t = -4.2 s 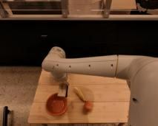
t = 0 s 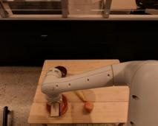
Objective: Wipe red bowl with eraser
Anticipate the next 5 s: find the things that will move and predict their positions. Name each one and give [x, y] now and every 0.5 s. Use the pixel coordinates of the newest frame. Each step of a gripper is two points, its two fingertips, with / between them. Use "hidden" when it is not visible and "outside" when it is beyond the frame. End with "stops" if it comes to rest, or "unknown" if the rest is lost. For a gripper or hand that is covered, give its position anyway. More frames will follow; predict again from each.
white and black eraser: [55, 110] [55, 108] [56, 108] [58, 108] [58, 106] [56, 104] [58, 105] [61, 106] [62, 106] [58, 102] [55, 104]
robot's right gripper: [53, 103]/[52, 103] [53, 101]/[52, 101] [54, 100]/[53, 100] [57, 102]/[55, 102] [56, 98]/[55, 98] [54, 97]/[53, 97] [53, 102]/[52, 103] [58, 103]/[57, 103] [61, 99]/[60, 99] [56, 95]/[55, 95] [50, 98]/[49, 99]

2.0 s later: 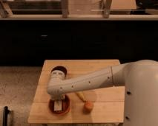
red bowl: [60, 104] [60, 104] [60, 104] [60, 104] [60, 104] [60, 104] [59, 104] [57, 105] [56, 106] stops
white and black eraser: [58, 106] [56, 104] [58, 105] [61, 106] [62, 106] [58, 102] [55, 104] [58, 109] [60, 110] [60, 106] [59, 102]
robot's right gripper: [56, 98]/[55, 98] [54, 97]/[53, 97] [53, 102]/[52, 103] [58, 103]/[57, 103] [61, 99]/[60, 99] [56, 95]/[55, 95] [50, 98]/[49, 99] [53, 104]/[52, 105] [60, 104]/[59, 105] [60, 98]/[59, 98] [56, 96]/[55, 96]

